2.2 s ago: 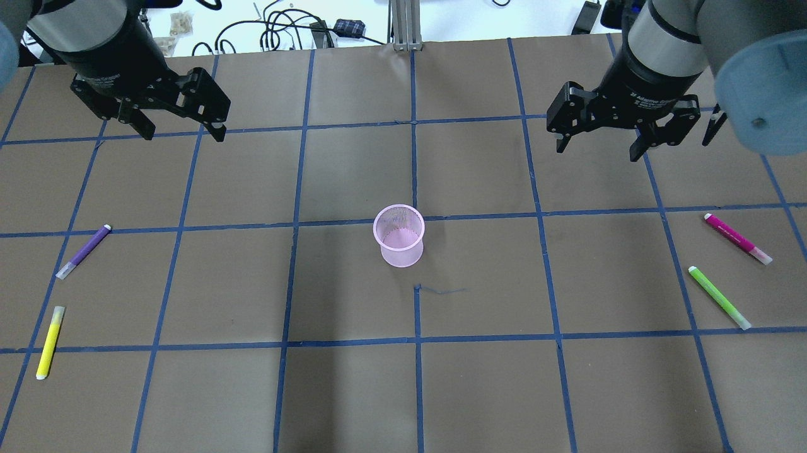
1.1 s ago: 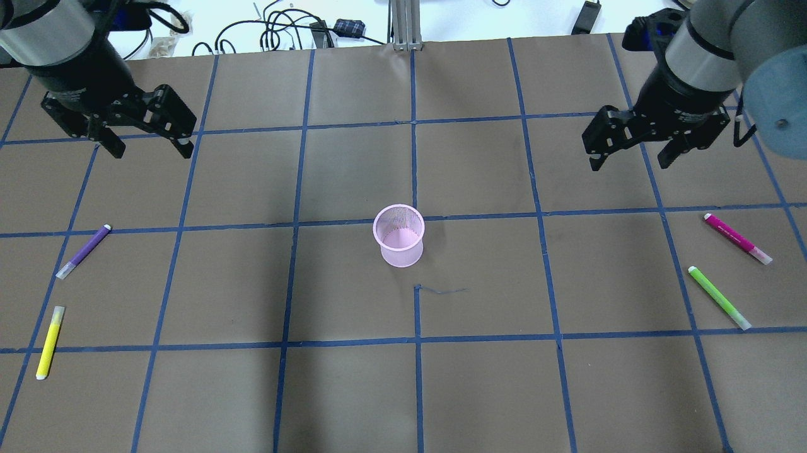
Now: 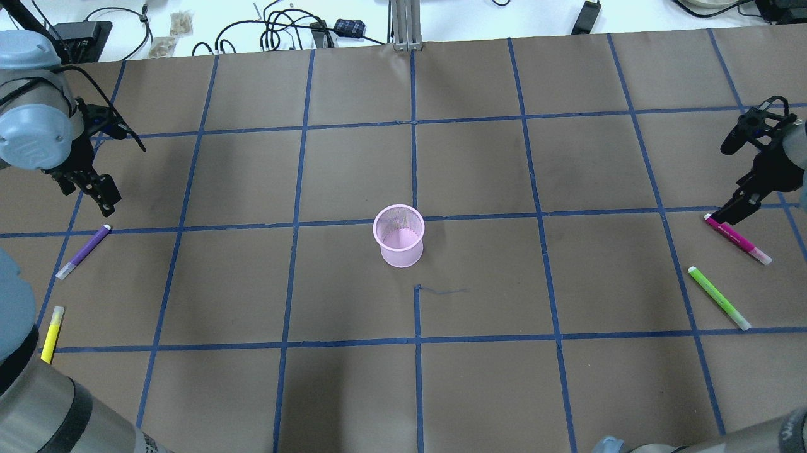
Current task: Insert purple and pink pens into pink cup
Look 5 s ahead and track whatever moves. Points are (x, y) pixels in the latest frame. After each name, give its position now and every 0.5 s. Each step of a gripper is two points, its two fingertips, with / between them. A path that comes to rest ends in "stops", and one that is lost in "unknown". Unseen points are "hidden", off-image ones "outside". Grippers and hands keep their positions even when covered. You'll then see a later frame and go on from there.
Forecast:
pink pen: (738, 239) (738, 239) (738, 239) (740, 238) (717, 218) (626, 175) (496, 152) (421, 171) (400, 187) (389, 204) (403, 223)
purple pen: (84, 252) (84, 252) (84, 252) (84, 252) (84, 252) (84, 252) (84, 252) (84, 252) (83, 251) (80, 236) (89, 212)
robot's left gripper: (72, 194)/(109, 214) (85, 212)/(114, 233) (91, 220)/(118, 239) (94, 222)/(118, 239) (96, 222)/(116, 237) (100, 225)/(117, 238) (95, 227)/(112, 240) (94, 229)/(111, 242) (98, 232)/(106, 238) (95, 221)/(100, 225) (105, 189)/(111, 193)
robot's right gripper: (717, 217)/(742, 186) (715, 220)/(732, 189) (705, 232)/(720, 205) (710, 229)/(714, 221) (714, 210)/(717, 204) (600, 154)/(605, 148) (465, 127)/(472, 121) (404, 147)/(411, 142) (379, 164)/(387, 159) (368, 173)/(376, 169) (358, 178)/(391, 163)

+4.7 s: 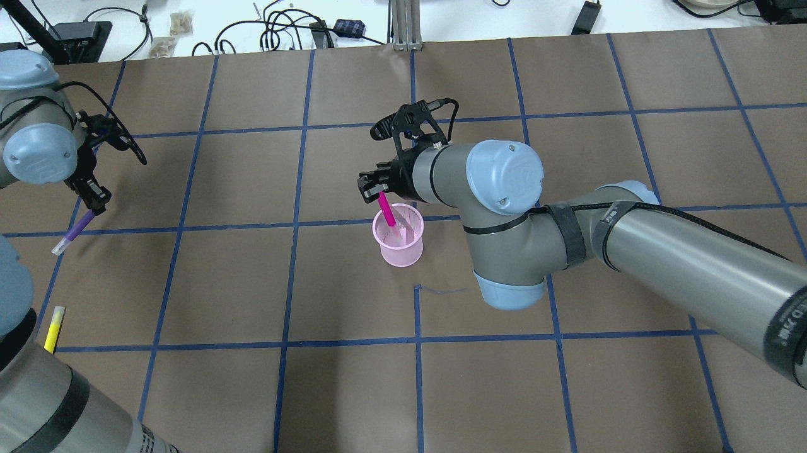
pink pen: (387, 211) (409, 228) stops
purple pen: (78, 228) (100, 200) (143, 170) (231, 129) (283, 144) (333, 162) (383, 180) (387, 190) (386, 199) (400, 228) (400, 230)
robot's left gripper: (96, 209)/(101, 213) (109, 178)/(115, 182) (146, 146)/(153, 148) (228, 99)/(237, 101) (291, 78)/(300, 79) (356, 121)/(366, 121) (380, 150)/(389, 150) (379, 163)/(388, 163) (380, 171)/(389, 171) (375, 176)/(394, 176) (359, 161)/(401, 160)
robot's right gripper: (365, 176)/(377, 170) (364, 174)/(407, 157) (454, 159)/(502, 156) (539, 168)/(596, 170) (560, 164)/(621, 166) (568, 168)/(631, 170) (549, 167)/(612, 174) (530, 174)/(593, 182) (530, 189)/(593, 194) (545, 192)/(610, 195) (549, 185)/(615, 187)

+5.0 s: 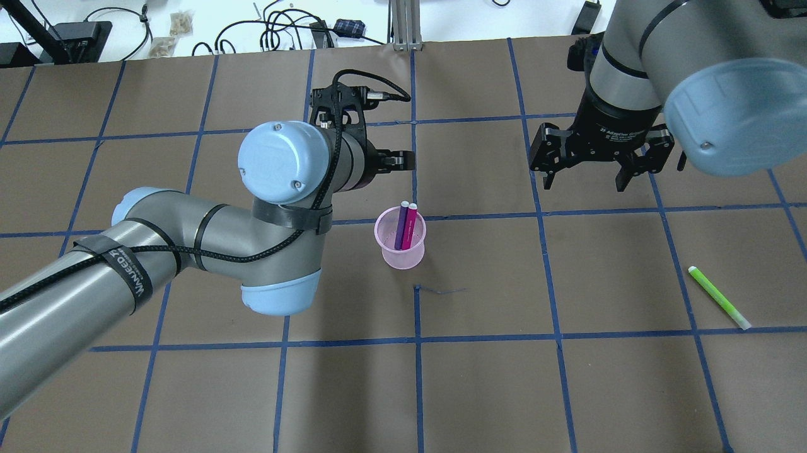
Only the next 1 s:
robot's left gripper: (360, 163)/(401, 162) (320, 123)/(376, 124) (227, 120)/(289, 121)

